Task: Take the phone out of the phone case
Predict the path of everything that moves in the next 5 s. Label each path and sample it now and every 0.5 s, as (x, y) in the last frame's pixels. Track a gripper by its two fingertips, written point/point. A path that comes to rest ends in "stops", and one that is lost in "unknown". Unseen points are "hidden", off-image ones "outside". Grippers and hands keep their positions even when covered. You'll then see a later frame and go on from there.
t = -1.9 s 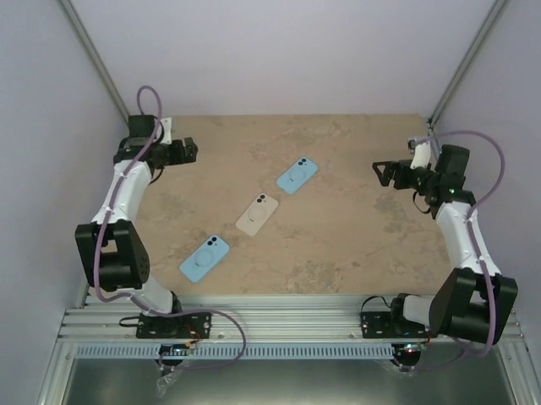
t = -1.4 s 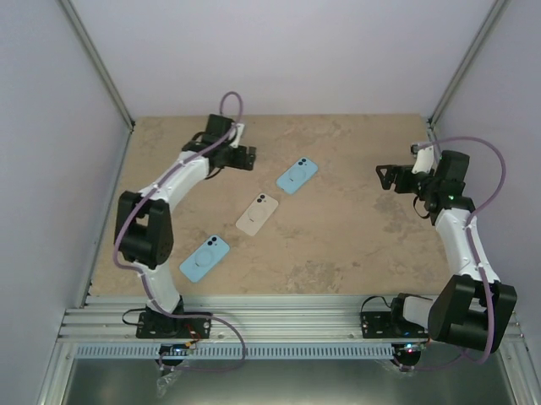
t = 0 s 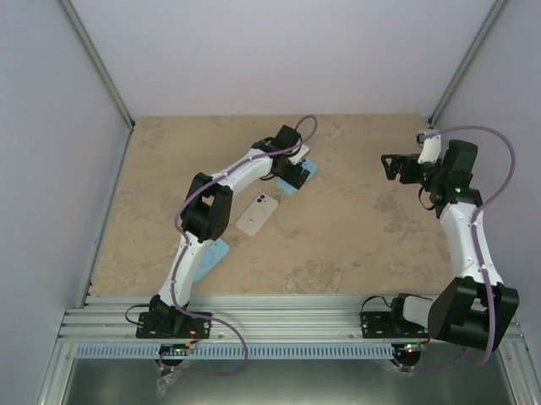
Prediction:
light blue phone case: (297, 175) (297, 176) (297, 178) (302, 178) (312, 183) (310, 204) (308, 217) (305, 225) (304, 219) (298, 217) (290, 210)
phone with black screen: (297, 175) (297, 176) (297, 178) (302, 178) (312, 183) (310, 204) (308, 217) (305, 225) (304, 220) (298, 219) (290, 211)
robot's left gripper: (282, 168)/(304, 182) (283, 173)/(304, 187) (286, 173)/(303, 184) (290, 178)/(307, 189) (304, 179)/(313, 192) (306, 201)/(305, 212) (307, 212)/(303, 226) (304, 222)/(300, 236) (287, 200)/(286, 230) (279, 208)/(281, 232) (278, 218)/(278, 222)
robot's right gripper: (383, 158)/(411, 157) (384, 158)/(412, 157) (385, 154)/(414, 153) (391, 141)/(423, 129) (365, 174)/(386, 140) (351, 209)/(356, 176) (334, 227)/(330, 204) (327, 222)/(325, 218) (323, 215)/(322, 211) (313, 217)/(312, 213) (310, 216)/(309, 208)

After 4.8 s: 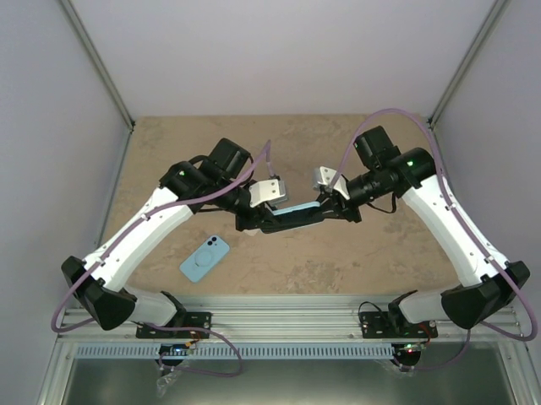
light blue phone case: (292, 217) (287, 195) (288, 167) (296, 151) (297, 153) (296, 155) (296, 158) (300, 157) stops
phone with black screen: (292, 219) (287, 196) (288, 167) (296, 151) (297, 153) (296, 155) (296, 158) (300, 157) stops
robot's left gripper: (278, 216)/(279, 224) (275, 201)/(276, 205) (280, 177)/(281, 179) (289, 163)/(290, 164) (289, 165)/(290, 166) (289, 167)/(290, 168) (267, 158)/(272, 167) (263, 176)/(265, 187) (269, 177)/(270, 187) (270, 173)/(272, 183) (270, 172)/(272, 180)
robot's right gripper: (311, 216)/(310, 213) (310, 192)/(313, 162) (321, 157)/(326, 136) (315, 142)/(315, 135) (308, 141)/(307, 140) (305, 145)/(304, 144) (305, 147)/(305, 146) (310, 146)/(309, 146) stops

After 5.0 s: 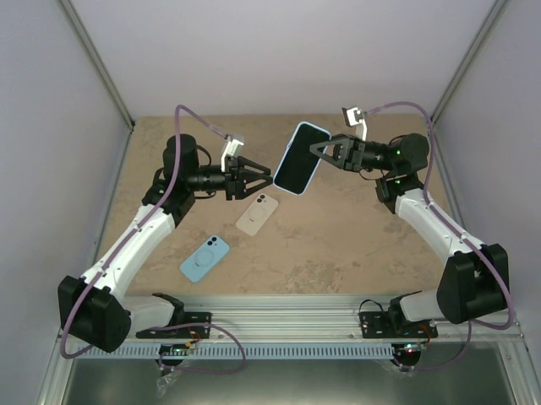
light blue phone case: (302, 158) (301, 160) (302, 160) (303, 158) (303, 155) (303, 156) (303, 157) (300, 162) (295, 171) (291, 180) (289, 184)
phone with black screen: (302, 158) (301, 160) (302, 160) (303, 158) (303, 155) (303, 157) (303, 159) (301, 164) (296, 173) (291, 182) (289, 185)
robot's left gripper: (270, 172)/(272, 180) (269, 172)/(273, 181) (272, 180)/(272, 189) (272, 177)/(273, 184) (270, 174)/(273, 179) (270, 172)/(273, 177) (271, 173)/(275, 177) (273, 175)/(276, 179) (275, 178)/(276, 182) (279, 186)/(279, 190) (279, 190)/(279, 191)
robot's right gripper: (311, 147)/(310, 147) (311, 147)/(310, 147) (310, 149)/(309, 148) (311, 147)/(310, 147) (312, 145)/(311, 145) (312, 146)/(311, 145) (311, 149)/(310, 149) (309, 153)/(308, 153) (302, 162)/(301, 161) (295, 175)/(294, 174) (294, 173)/(293, 172)

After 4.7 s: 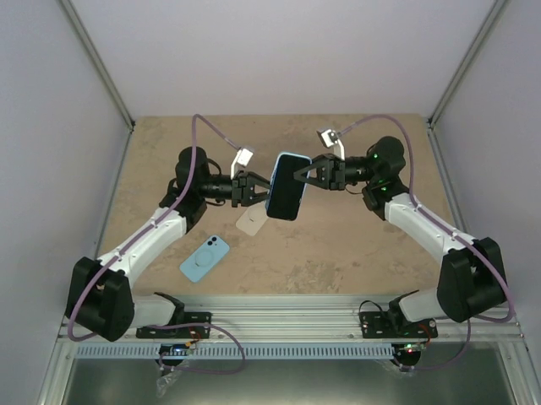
light blue phone case: (288, 184) (289, 183) (289, 182) (286, 177) (282, 171) (280, 169) (277, 167) (277, 166) (277, 166) (278, 170) (271, 167)
phone with black screen: (288, 186) (289, 184) (289, 181) (286, 176) (283, 169) (281, 166) (278, 166) (278, 166) (278, 165) (279, 169) (275, 169)
robot's left gripper: (280, 190)/(279, 192) (281, 189)/(281, 189) (282, 187)/(282, 187) (274, 179)/(274, 178) (274, 176)/(274, 175) (273, 173)/(273, 172) (272, 172)/(272, 170) (272, 171)/(272, 169) (272, 171)/(272, 169) (272, 172)/(272, 170) (267, 175)/(268, 173)
robot's right gripper: (294, 175)/(293, 174) (295, 170)/(294, 169) (304, 158)/(304, 158) (312, 133)/(323, 123) (290, 161)/(304, 134) (279, 178)/(286, 153) (272, 189)/(277, 165) (271, 185)/(276, 166) (274, 181)/(278, 164) (279, 171)/(280, 169) (275, 166)/(276, 163)

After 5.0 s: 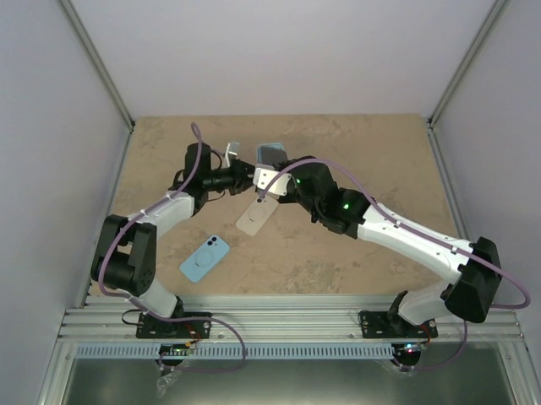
light blue phone case: (270, 166) (256, 160) (244, 169) (243, 180) (254, 190) (263, 201) (267, 193) (271, 186) stops
phone with black screen: (275, 169) (280, 172) (306, 179) (313, 181) (308, 185) (305, 194) (302, 196) (299, 197) (298, 197) (298, 192) (298, 190)
phone in beige case: (257, 214) (257, 214) (257, 214) (257, 214) (264, 223) (273, 237) stops
robot's left gripper: (265, 174)/(266, 172) (248, 168)/(250, 167) (237, 174)/(239, 173) (237, 186)/(240, 185) (247, 195)/(250, 195) (257, 207)/(259, 207) (260, 198)/(262, 197) (265, 191)/(267, 190) stops
robot's right gripper: (275, 166)/(276, 164) (283, 169)/(284, 167) (307, 176)/(308, 174) (313, 178)/(314, 176) (308, 185)/(309, 183) (306, 194)/(306, 193) (300, 198)/(300, 197) (297, 204)/(297, 199) (293, 214)/(294, 196) (293, 209)/(294, 186) (296, 209)/(298, 184)

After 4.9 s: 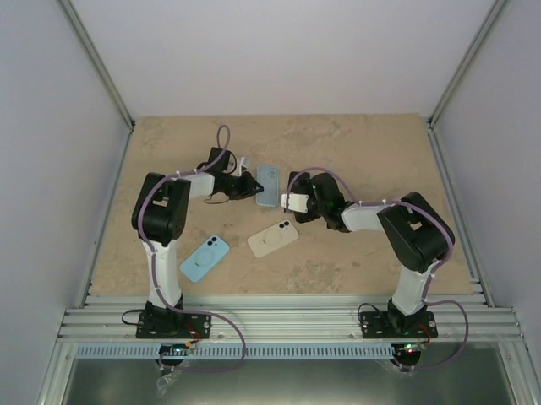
robot's left gripper: (261, 191)/(263, 190) (263, 192)/(265, 191) (270, 192)/(272, 191) (270, 193)/(276, 190) (249, 189)/(274, 185) (230, 158)/(259, 164) (235, 177)/(260, 191) (253, 210)/(273, 230) (259, 222)/(278, 244) (261, 230)/(278, 253) (266, 232)/(279, 251)
robot's right gripper: (295, 209)/(296, 183) (299, 211)/(301, 184) (304, 211)/(307, 183) (305, 201)/(313, 172) (305, 194)/(316, 165) (308, 161)/(328, 131) (325, 157)/(350, 130) (326, 164)/(349, 140) (332, 165)/(356, 142) stops

